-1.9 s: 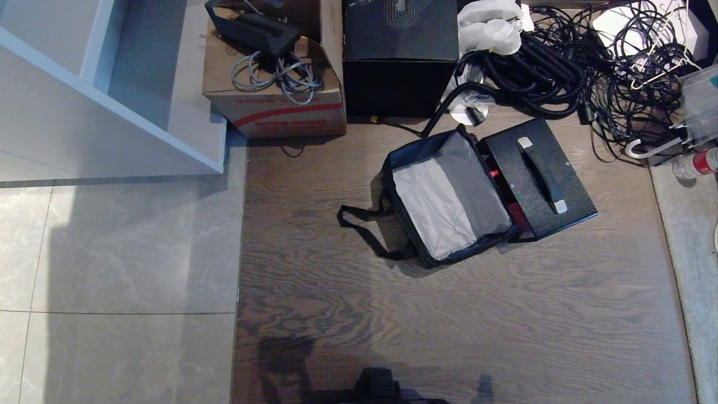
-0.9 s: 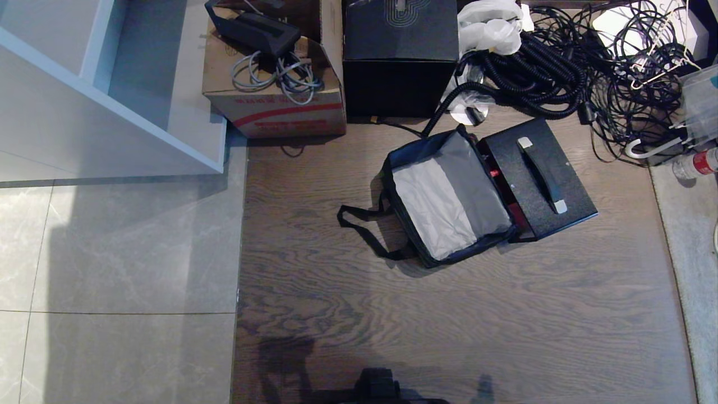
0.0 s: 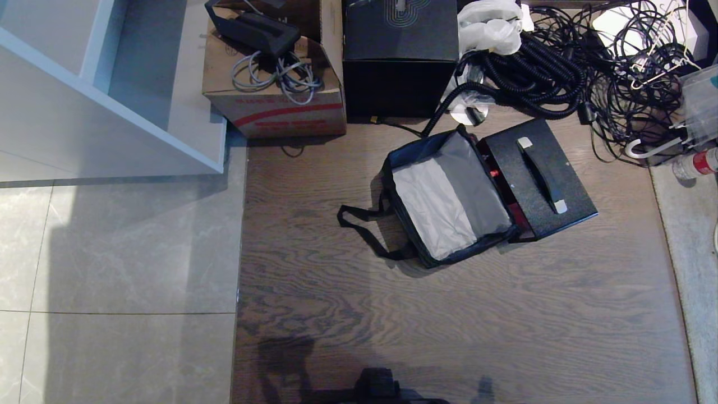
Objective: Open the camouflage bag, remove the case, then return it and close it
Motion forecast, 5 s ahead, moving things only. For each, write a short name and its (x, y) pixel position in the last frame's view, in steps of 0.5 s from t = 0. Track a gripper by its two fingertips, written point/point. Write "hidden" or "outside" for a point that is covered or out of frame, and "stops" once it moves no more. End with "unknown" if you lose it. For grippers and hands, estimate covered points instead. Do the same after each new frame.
black case with handle: (536, 182) (536, 182) (537, 187) (538, 195) (538, 195) (541, 193) (547, 187) (551, 183) stops
camouflage bag with red-lined flap: (444, 198) (444, 198) (446, 203) (448, 212) (448, 212) (449, 210) (453, 205) stops

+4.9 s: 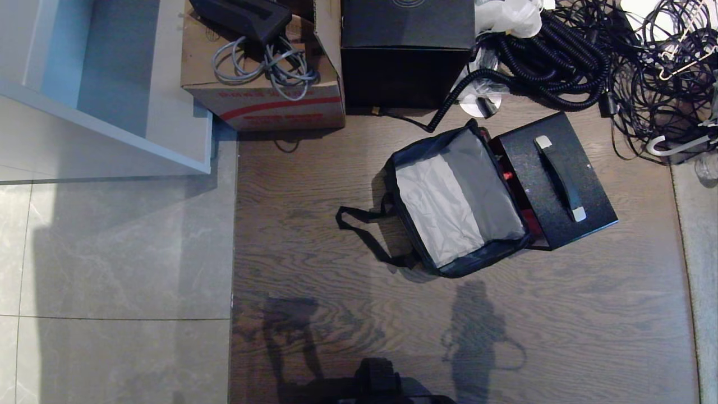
robot's right gripper: outside (585, 212)/(586, 212) (538, 186)/(569, 180) (560, 179)/(610, 155) (541, 175)/(594, 150) (558, 171)/(612, 144) (570, 174)/(624, 153) (581, 176)/(634, 161) (579, 189)/(623, 173) (579, 196)/(597, 189) (602, 177)/(608, 175)

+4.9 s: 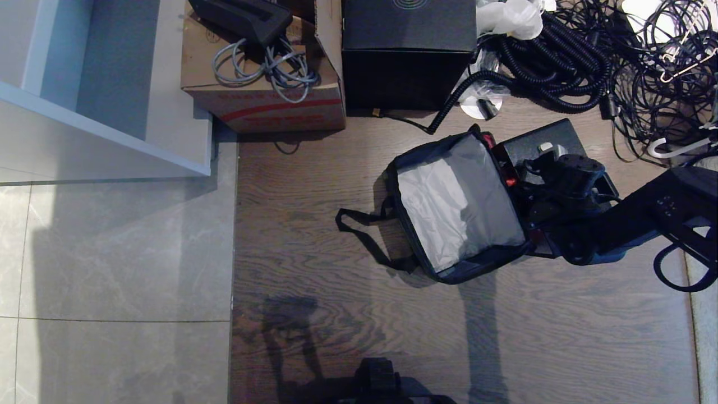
black case with handle: (556, 189) (578, 180) (604, 164) (605, 161) (594, 165) (578, 164) (545, 178) (521, 191) (507, 199) (501, 202) (495, 206)
robot's right gripper: (597, 182)/(602, 180) (644, 150)/(651, 147) (687, 131)/(697, 128) (689, 126)/(699, 123) (667, 129)/(678, 125) (642, 119)/(654, 115) (591, 137)/(602, 134) (557, 158)/(568, 155) (551, 159)/(562, 155) (556, 159)/(568, 155) (539, 167)/(551, 163)

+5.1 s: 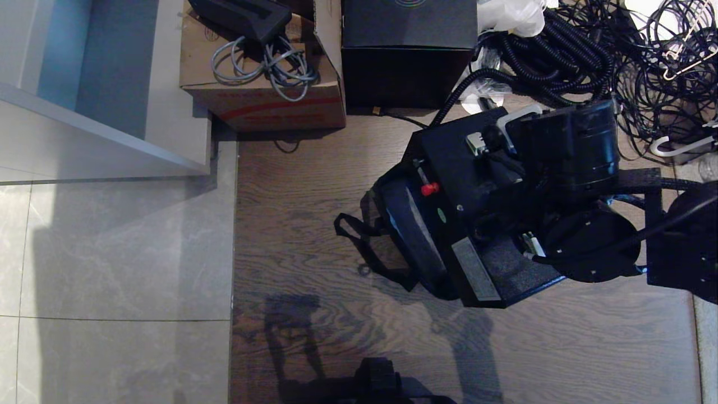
black case with handle: (494, 206) (486, 216) (478, 226) (468, 213) (463, 210) (458, 208) (453, 207) (448, 211) (444, 215) stops
robot's right gripper: (534, 169)/(546, 166) (530, 187)/(541, 183) (512, 190)/(523, 187) (494, 180)/(504, 177) (492, 170)/(502, 167) (483, 172)/(492, 169) (475, 177)/(484, 175) (466, 183)/(474, 181) (457, 192)/(471, 188) (446, 209)/(485, 196) (502, 227)/(516, 222)

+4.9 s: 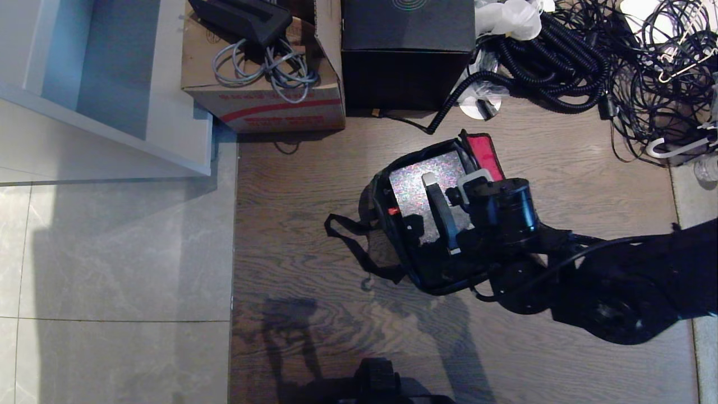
robot's right gripper: (477, 219)/(507, 209) (579, 270)/(580, 269) (693, 368)/(695, 368) outside outside outside stops

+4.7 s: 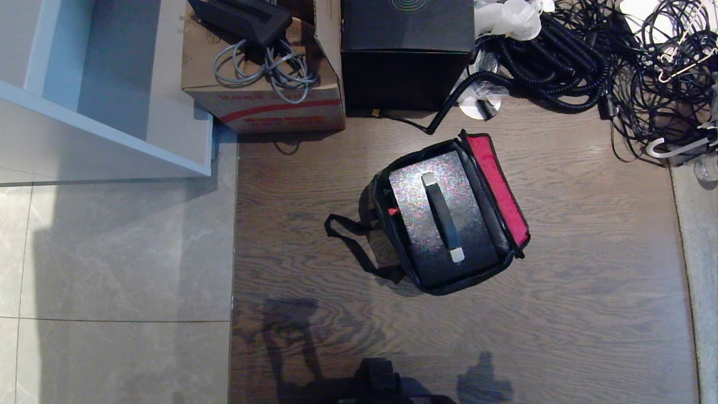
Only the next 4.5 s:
robot's right gripper: outside outside outside (668, 297)/(669, 297) (566, 204)/(567, 205) (531, 200)/(536, 205) (517, 217)/(538, 236) (518, 223)/(532, 256) (519, 212)/(527, 249) (513, 205)/(519, 242)

